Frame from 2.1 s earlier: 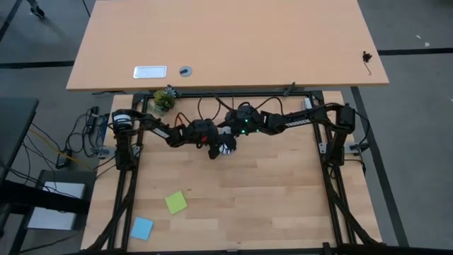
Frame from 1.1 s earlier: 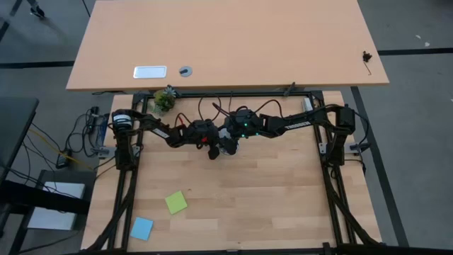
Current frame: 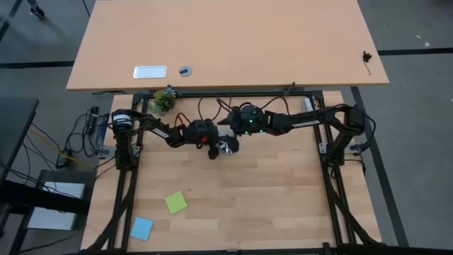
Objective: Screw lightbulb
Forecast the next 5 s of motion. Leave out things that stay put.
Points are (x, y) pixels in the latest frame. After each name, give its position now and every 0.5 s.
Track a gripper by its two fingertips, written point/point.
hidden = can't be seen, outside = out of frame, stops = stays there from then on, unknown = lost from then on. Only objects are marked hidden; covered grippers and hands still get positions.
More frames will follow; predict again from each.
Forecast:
white light bulb: (226, 133) (226, 134) (226, 134) (227, 134) (229, 135) (231, 135) (232, 135) (233, 135) (233, 132) (234, 130) (234, 127)
robot's right gripper: (215, 138)/(218, 124) (222, 139)/(224, 124) (221, 142)/(223, 127) (221, 143)/(223, 127) (226, 144)/(229, 128) (229, 143)/(230, 128) (231, 140)/(233, 128) (233, 140)/(236, 129) (231, 140)/(236, 129) (230, 139)/(232, 124) (232, 137)/(235, 123)

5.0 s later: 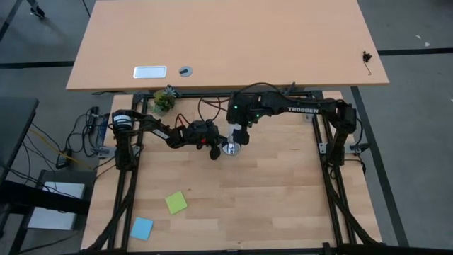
white light bulb: (234, 127) (237, 125) (239, 122) (248, 116) (252, 114) (252, 116) (251, 117) (244, 114) (234, 109) (228, 115) (228, 121)
robot's right gripper: (232, 137)/(235, 123) (234, 136)/(236, 124) (236, 131)/(240, 118) (244, 131)/(246, 117) (255, 116)/(266, 110) (249, 116)/(260, 112) (245, 119)/(256, 116) (243, 118)/(251, 113) (231, 111)/(236, 106) (224, 128)/(227, 122) (228, 130)/(230, 124)

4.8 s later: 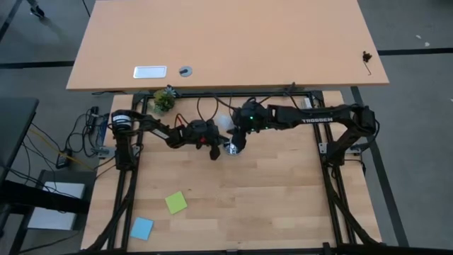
robot's left gripper: (229, 140)/(229, 140) (228, 140)/(229, 142) (224, 127)/(224, 132) (216, 123)/(215, 128) (216, 120)/(213, 133) (220, 117)/(217, 133) (224, 116)/(221, 132) (224, 116)/(222, 132) (224, 116)/(221, 130) (225, 116)/(223, 129) (227, 119)/(227, 131)
robot's right gripper: (227, 132)/(229, 126) (231, 129)/(234, 123) (225, 136)/(226, 129) (220, 134)/(221, 126) (219, 132)/(220, 123) (218, 131)/(219, 122) (216, 132)/(217, 123) (216, 132)/(216, 124) (216, 134)/(216, 123) (227, 135)/(229, 119) (240, 136)/(241, 120)

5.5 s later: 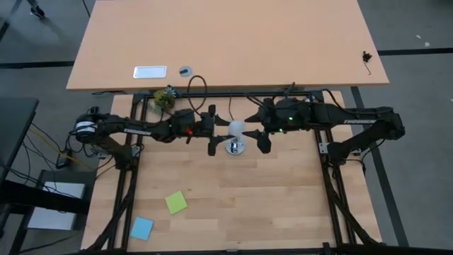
white light bulb: (236, 130) (239, 127) (239, 127) (238, 126) (238, 126) (238, 125) (238, 123) (239, 121) (241, 121) (240, 127) (241, 130)
robot's left gripper: (233, 125)/(234, 135) (234, 123)/(235, 133) (234, 123)/(235, 133) (235, 122)/(236, 133) (235, 120)/(236, 131) (235, 119)/(236, 130) (234, 119)/(236, 130) (231, 126)/(232, 136) (226, 129)/(228, 139) (222, 130)/(224, 138) (231, 133)/(233, 137)
robot's right gripper: (242, 134)/(245, 122) (235, 132)/(241, 118) (233, 132)/(239, 118) (233, 132)/(239, 118) (231, 131)/(236, 118) (232, 131)/(236, 119) (232, 130)/(237, 118) (234, 125)/(239, 114) (237, 128)/(242, 117) (236, 133)/(240, 122) (236, 139)/(240, 128)

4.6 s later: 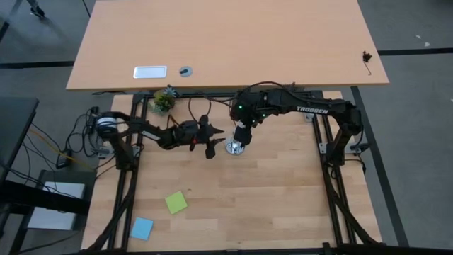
white light bulb: (240, 128) (241, 131) (244, 132) (248, 133) stops
chrome lamp base with socket: (235, 145) (238, 146) (241, 145) stops
robot's left gripper: (224, 132)/(225, 138) (232, 132)/(233, 137) (238, 140)/(239, 143) stops
robot's right gripper: (236, 134)/(240, 123) (237, 139)/(241, 128) (243, 142)/(246, 131) (245, 139)/(248, 127) (246, 142)/(248, 131) (240, 142)/(242, 130) (238, 142)/(239, 128) (236, 136)/(237, 123) (241, 131)/(241, 130) (237, 123)/(237, 123) (241, 123)/(241, 123)

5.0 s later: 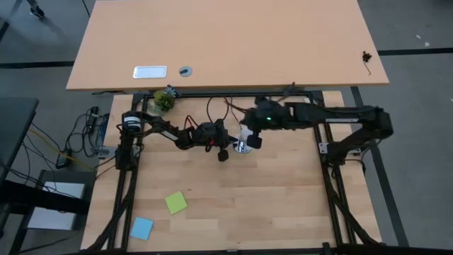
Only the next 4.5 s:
robot's right gripper: (241, 123)/(241, 123) (245, 126)/(246, 124) (248, 132)/(252, 123) (248, 136)/(254, 122) (246, 139)/(251, 126) (243, 136)/(245, 126) (246, 139)/(248, 129) (246, 136)/(249, 124) (243, 137)/(246, 124) (243, 136)/(246, 127)

